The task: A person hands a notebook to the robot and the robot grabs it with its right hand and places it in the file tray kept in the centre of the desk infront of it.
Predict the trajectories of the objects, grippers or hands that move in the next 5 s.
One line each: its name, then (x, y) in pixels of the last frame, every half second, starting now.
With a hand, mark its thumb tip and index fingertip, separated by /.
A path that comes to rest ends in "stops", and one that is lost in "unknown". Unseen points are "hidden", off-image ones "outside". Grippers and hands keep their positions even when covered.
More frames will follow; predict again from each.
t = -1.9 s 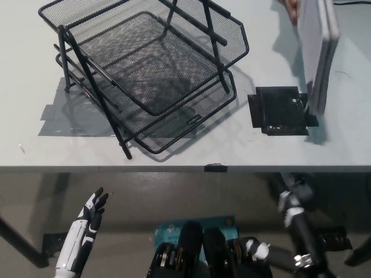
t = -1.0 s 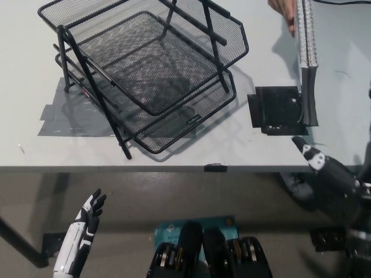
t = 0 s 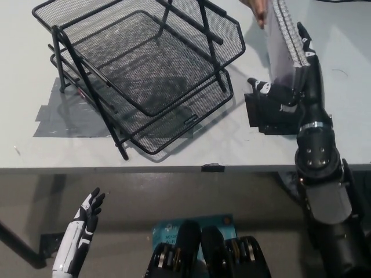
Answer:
brown spiral notebook: (285, 43) (305, 39) (332, 25) (343, 8) (322, 7) (293, 5) (252, 2) (188, 13) (192, 51) (194, 54) (183, 61)
left robot hand: (100, 209)/(104, 194) (99, 208)/(104, 193) (99, 205)/(104, 190) (99, 203)/(103, 188) (99, 203)/(103, 188) (99, 203)/(103, 188) (100, 204)/(104, 189) (102, 204)/(106, 189) (103, 206)/(107, 191) (105, 206)/(110, 191) (107, 206)/(111, 191)
right robot hand: (248, 80)/(299, 23) (284, 66)/(321, 41) (312, 32)/(354, 19) (332, 2)/(366, 0) (320, 1)/(351, 0) (285, 0)/(312, 0) (227, 0)/(245, 0) (194, 29)/(188, 0) (181, 61)/(168, 45) (185, 69)/(169, 61) (178, 85)/(161, 82)
human hand: (270, 6)/(262, 28) (282, 5)/(277, 26) (291, 6)/(288, 23) outside outside outside outside outside outside outside outside

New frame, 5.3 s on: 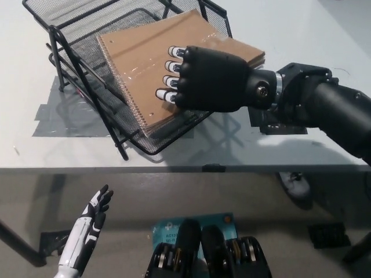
brown spiral notebook: (176, 65) (172, 58) (187, 29) (188, 5) (181, 9) (172, 39) (166, 66) (166, 67) (156, 50) (148, 38) (145, 33)
left robot hand: (108, 206)/(112, 191) (110, 204)/(115, 189) (112, 203)/(117, 189) (115, 204)/(121, 190) (115, 209)/(123, 188) (118, 208)/(126, 185) (120, 206)/(128, 182) (122, 206)/(130, 182) (124, 207)/(132, 183) (126, 206)/(134, 182) (128, 204)/(136, 180)
right robot hand: (174, 95)/(157, 94) (167, 87)/(150, 84) (180, 45)/(162, 31) (187, 13)/(171, 0) (181, 20)/(168, 0) (175, 58)/(158, 43) (177, 100)/(161, 101) (179, 102)/(164, 102) (159, 75)/(142, 73) (144, 58)/(125, 55) (150, 59)/(125, 44)

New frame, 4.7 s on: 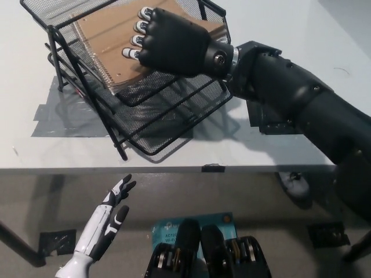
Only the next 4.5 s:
brown spiral notebook: (147, 36) (144, 31) (152, 27) (161, 28) (168, 32) (173, 42) (174, 51) (175, 51) (172, 50) (169, 50)
left robot hand: (127, 206)/(136, 182) (128, 203)/(136, 179) (128, 204)/(136, 182) (128, 205)/(136, 185) (128, 206)/(136, 187) (128, 205)/(136, 187) (128, 204)/(136, 185) (128, 203)/(135, 183) (127, 202)/(134, 183) (120, 210)/(126, 194)
right robot hand: (142, 57)/(123, 53) (155, 60)/(127, 38) (164, 67)/(126, 16) (181, 77)/(150, 9) (196, 84)/(172, 14) (209, 92)/(189, 19) (233, 98)/(216, 22) (293, 98)/(274, 21) (287, 219)/(277, 117) (260, 262)/(280, 189)

